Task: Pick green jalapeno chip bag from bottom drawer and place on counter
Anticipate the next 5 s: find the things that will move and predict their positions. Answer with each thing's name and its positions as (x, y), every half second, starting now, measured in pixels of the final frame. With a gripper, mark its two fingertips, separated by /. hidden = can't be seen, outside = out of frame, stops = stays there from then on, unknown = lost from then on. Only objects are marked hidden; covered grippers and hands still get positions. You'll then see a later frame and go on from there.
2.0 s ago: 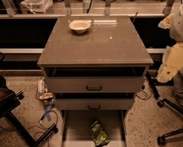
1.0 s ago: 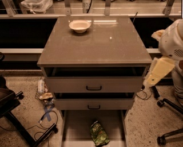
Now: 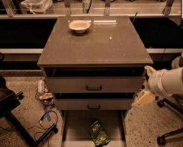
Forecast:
white gripper with yellow fingers: (133, 105)/(146, 67) (129, 118)/(141, 83) (125, 123)/(137, 90) (119, 125)/(130, 95) (112, 127)/(123, 100) (109, 135)/(119, 110) (105, 143)/(116, 119) (104, 142)/(115, 119) (102, 138)/(112, 118) (100, 138)/(110, 118) (97, 140)/(107, 120)

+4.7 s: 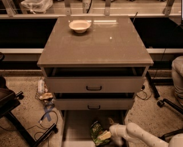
green jalapeno chip bag: (99, 134) (99, 134) (98, 134) (98, 135) (99, 135) (99, 135) (103, 132) (110, 127) (117, 119) (120, 115) (119, 114)
white gripper with yellow fingers: (99, 138)/(109, 119) (96, 140)/(106, 120) (95, 138)/(102, 124) (95, 134)/(99, 127) (96, 133)/(99, 128) (96, 133)/(99, 128) (101, 129)/(103, 125) (108, 123)/(110, 119) (116, 116)/(118, 111) (120, 112)/(123, 107) (119, 112)/(122, 106)

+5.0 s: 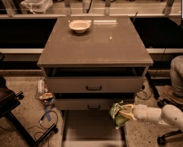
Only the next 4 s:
green jalapeno chip bag: (119, 114) (123, 105) (127, 90) (126, 68) (123, 50) (119, 34) (117, 28) (115, 27) (114, 26)
white gripper with yellow fingers: (119, 112)/(122, 106) (123, 102)/(126, 96) (128, 87)/(130, 81) (125, 64)/(128, 57) (121, 45)/(125, 38) (117, 29)/(121, 22) (114, 24)/(118, 18) (113, 23)/(117, 17) (112, 22)/(116, 16)

